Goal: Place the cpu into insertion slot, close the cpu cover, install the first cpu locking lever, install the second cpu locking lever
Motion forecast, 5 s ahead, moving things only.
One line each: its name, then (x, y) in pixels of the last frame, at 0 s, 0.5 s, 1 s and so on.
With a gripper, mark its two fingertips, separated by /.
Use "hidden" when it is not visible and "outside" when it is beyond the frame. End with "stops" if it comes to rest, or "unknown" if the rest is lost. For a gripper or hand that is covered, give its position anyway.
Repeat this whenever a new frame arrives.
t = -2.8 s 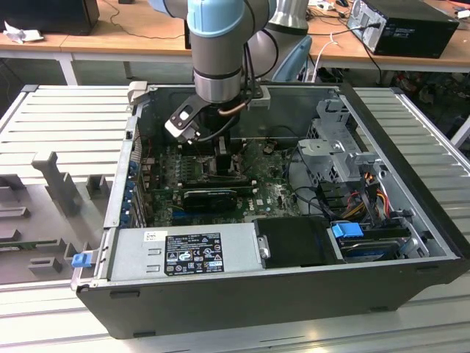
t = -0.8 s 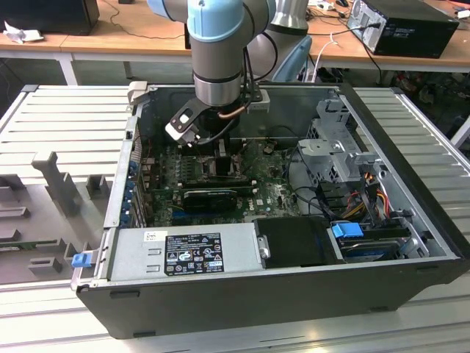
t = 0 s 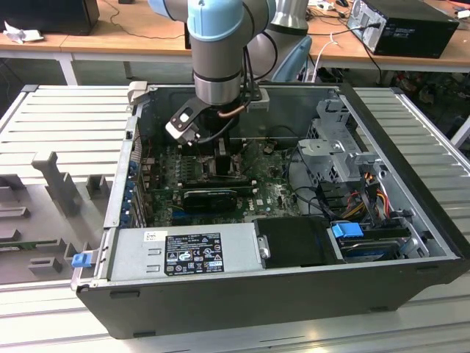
gripper: (222, 178)/(220, 161) (222, 178)/(220, 161) (222, 177)/(220, 160) (222, 174)/(220, 157) (222, 171)/(221, 162) (222, 168)/(221, 165) (221, 165)/(221, 164) (222, 162)/(222, 162) (225, 162)/(225, 162) (226, 161)/(226, 161) (226, 156)/(226, 156)

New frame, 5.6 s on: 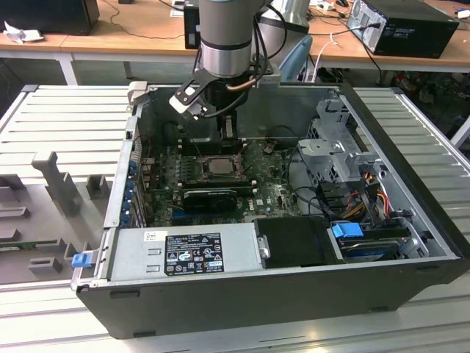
gripper: (226, 154)/(226, 154) (226, 154)/(226, 153) (227, 152)/(227, 152) (227, 149)/(227, 149) (228, 147)/(228, 147) (229, 146)/(229, 146) (233, 146)/(233, 146) (239, 146)/(239, 145) (241, 142)/(241, 142) (244, 142)/(244, 142) (248, 142)/(248, 142)

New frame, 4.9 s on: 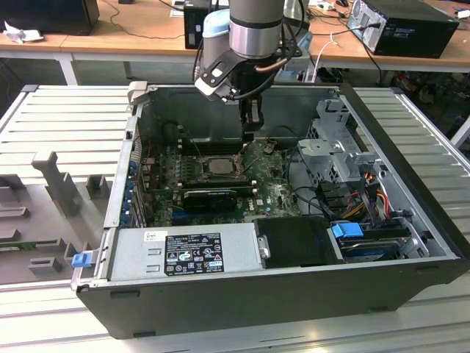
gripper: (247, 142)/(247, 142) (253, 142)/(253, 142) (262, 142)/(262, 142) (272, 145)/(272, 145) (269, 149)/(269, 149) (266, 150)/(266, 150) (266, 150)/(265, 150) (264, 151)/(264, 150) (263, 151)/(263, 150) stops

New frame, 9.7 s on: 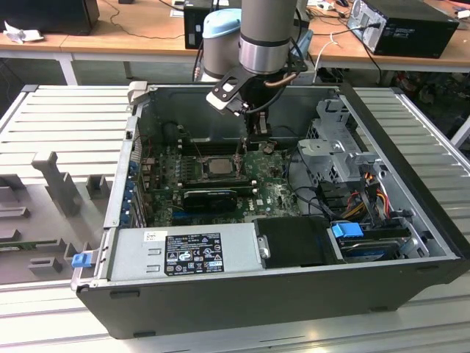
metal CPU socket cover: (239, 153) (239, 153) (238, 153) (238, 153) (234, 156) (230, 159) (226, 162) (223, 165) stops
gripper: (252, 151)/(252, 151) (251, 151)/(251, 151) (250, 151)/(250, 151) (250, 151)/(250, 151) (249, 151)/(249, 151) (249, 151)/(248, 151) (247, 151)/(247, 151) (247, 151)/(247, 151) (245, 151)/(245, 151) (244, 152)/(244, 152) (237, 158)/(237, 158)

